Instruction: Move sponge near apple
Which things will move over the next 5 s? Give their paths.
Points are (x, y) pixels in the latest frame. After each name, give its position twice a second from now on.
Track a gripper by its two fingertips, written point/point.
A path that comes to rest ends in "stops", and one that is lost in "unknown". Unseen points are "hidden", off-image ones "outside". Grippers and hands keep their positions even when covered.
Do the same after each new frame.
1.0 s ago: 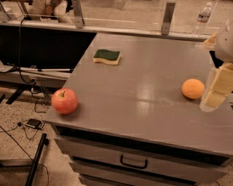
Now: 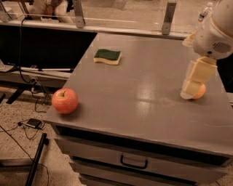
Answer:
green and yellow sponge: (107, 57) (107, 57) (107, 57) (107, 57) (107, 57) (107, 57) (107, 57) (107, 57) (107, 57) (106, 57) (103, 58)
robot gripper: (186, 97)/(184, 43) (165, 86)/(168, 41) (153, 82)/(159, 41) (145, 78)/(153, 40) (135, 70)/(144, 36) (125, 63)/(137, 31) (120, 59)/(133, 30) (115, 62)/(127, 33) (112, 66)/(123, 37) (110, 67)/(118, 43) (108, 64)/(111, 53)

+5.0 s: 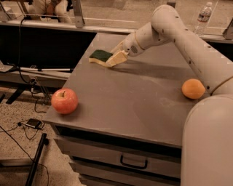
green and yellow sponge: (103, 58) (102, 59) (102, 57) (103, 55) (106, 55) (112, 65) (112, 72) (108, 78) (99, 90) (96, 93) (95, 95)
robot gripper: (108, 64)/(111, 53) (107, 65)/(110, 53) (107, 63)/(110, 51) (109, 61)/(111, 49) (113, 61)/(116, 48) (120, 71)/(120, 57) (120, 78)/(119, 64) (117, 83)/(114, 69) (110, 94)/(106, 78) (108, 97)/(102, 81) (109, 100)/(100, 78)

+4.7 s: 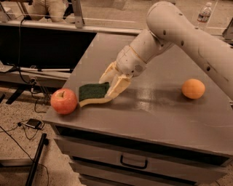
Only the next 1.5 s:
robot gripper: (107, 98)/(100, 82) (111, 101)/(100, 76) (115, 105)/(99, 71) (118, 107)/(98, 67)

